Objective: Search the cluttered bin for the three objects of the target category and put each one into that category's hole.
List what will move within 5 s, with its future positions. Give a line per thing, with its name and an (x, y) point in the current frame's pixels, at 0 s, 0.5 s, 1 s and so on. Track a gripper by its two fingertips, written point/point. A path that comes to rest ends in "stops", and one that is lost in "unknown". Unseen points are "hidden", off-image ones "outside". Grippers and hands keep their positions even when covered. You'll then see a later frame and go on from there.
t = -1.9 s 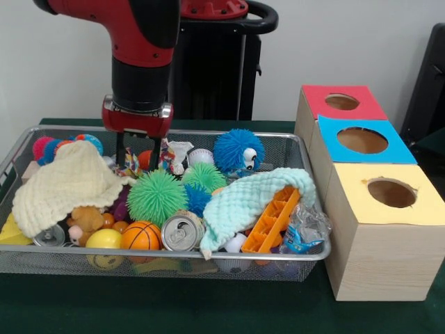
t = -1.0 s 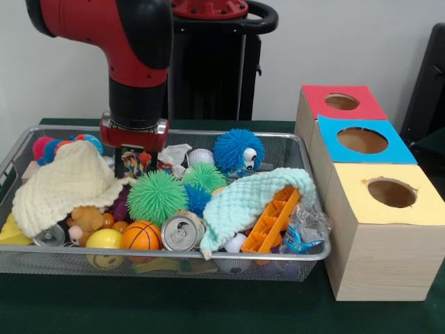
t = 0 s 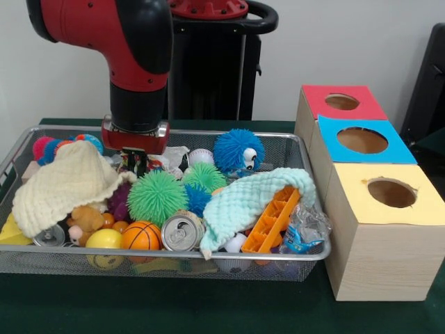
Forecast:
multicolored polka-dot cloth: (138, 168) (137, 167) (135, 166) (129, 164) (120, 165) (115, 169) (118, 168) (143, 156) (165, 141) (192, 132) (228, 135)
crumpled white paper: (171, 161) (171, 162) (168, 161) (163, 158) (150, 159) (137, 164) (133, 162) (162, 158) (188, 150) (214, 144) (250, 145)
gripper: (135, 181)/(135, 181) (134, 181)/(134, 181) (130, 180)/(130, 180) (122, 177)/(122, 177) (116, 179)/(116, 179) (112, 184)/(112, 184) (112, 181)/(112, 181) (139, 166)/(139, 166) (162, 147)/(162, 147) (183, 137)/(183, 137) (224, 138)/(224, 138)

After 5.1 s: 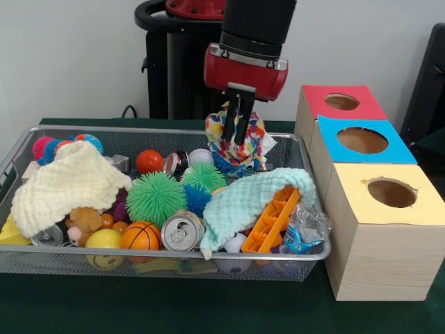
multicolored polka-dot cloth: (236, 136) (261, 148) (272, 151) (284, 138) (295, 130) (309, 131) (339, 136) (368, 139) (378, 135) (386, 132) (399, 129)
crumpled white paper: (257, 146) (282, 152) (292, 158) (309, 148) (322, 144) (336, 146) (366, 152) (393, 154) (403, 152) (410, 150) (421, 148)
gripper: (229, 140)/(229, 140) (254, 154)/(254, 154) (265, 158)/(265, 158) (273, 140)/(273, 140) (284, 131)/(284, 131) (300, 131)/(300, 131) (331, 136)/(331, 136) (358, 138)/(358, 138) (368, 133)/(368, 133) (377, 131)/(377, 131) (392, 128)/(392, 128)

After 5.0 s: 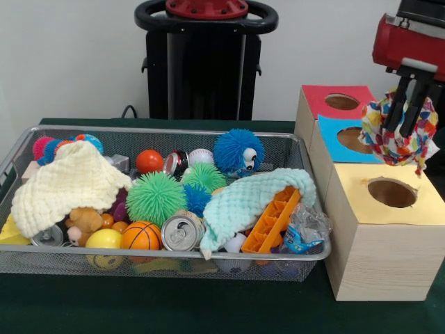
multicolored polka-dot cloth: (399, 129) (411, 130) (402, 146) (389, 165) (381, 173) (378, 177) (380, 177) (381, 177) (382, 177) (381, 179) (375, 180)
crumpled white paper: (421, 148) (432, 149) (427, 163) (423, 175) (421, 178) (420, 180) (421, 180) (422, 180) (421, 183) (419, 184) (413, 190)
gripper: (392, 128)/(392, 128) (400, 128)/(400, 128) (390, 144)/(390, 144) (377, 167)/(377, 167) (369, 188)/(369, 188) (369, 194)/(369, 194) (370, 194)/(370, 194) (372, 193)/(372, 193) (377, 195)/(377, 195) (375, 196)/(375, 196) (374, 203)/(374, 203)

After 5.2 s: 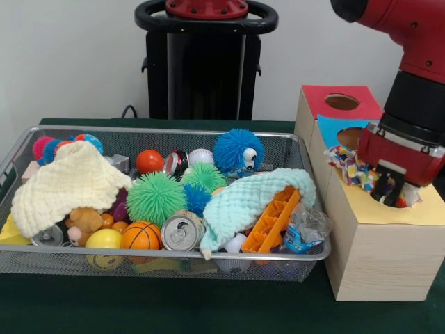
crumpled white paper: (410, 192) (403, 202) stops
gripper: (369, 220)/(369, 220) (365, 235)/(365, 235) stops

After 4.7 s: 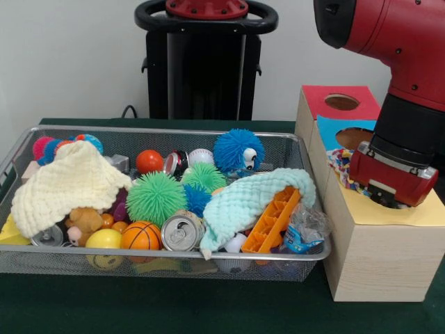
multicolored polka-dot cloth: (367, 186) (367, 185) (367, 185) (367, 183) (370, 179) (378, 173) (383, 170) (385, 169) (383, 171) (380, 173) (380, 177)
crumpled white paper: (403, 202) (403, 202) (403, 202) (404, 200) (409, 192) (415, 185) (420, 184) (420, 184) (417, 185) (411, 187) (403, 192)
gripper: (364, 232)/(364, 232) (364, 232)/(364, 232) (364, 231)/(364, 231) (363, 228)/(363, 228) (369, 207)/(369, 207) (377, 187)/(377, 187) (384, 178)/(384, 178) (383, 178)/(383, 178) (382, 179)/(382, 179) (374, 187)/(374, 187) (369, 195)/(369, 195)

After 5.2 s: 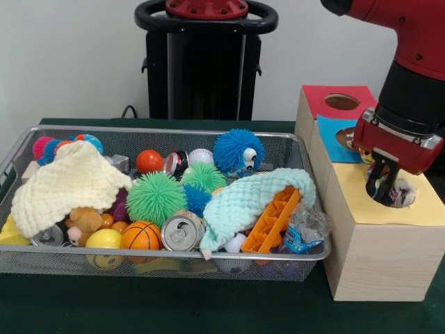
gripper: (368, 197)/(368, 197) (384, 206)/(366, 197) (389, 208)/(364, 195) (389, 208)/(364, 195) (383, 205)/(369, 198) (368, 203)/(368, 203) (375, 206)/(366, 202) (385, 211)/(361, 199) (385, 211)/(361, 199) (370, 204)/(370, 204) (373, 203)/(373, 203)

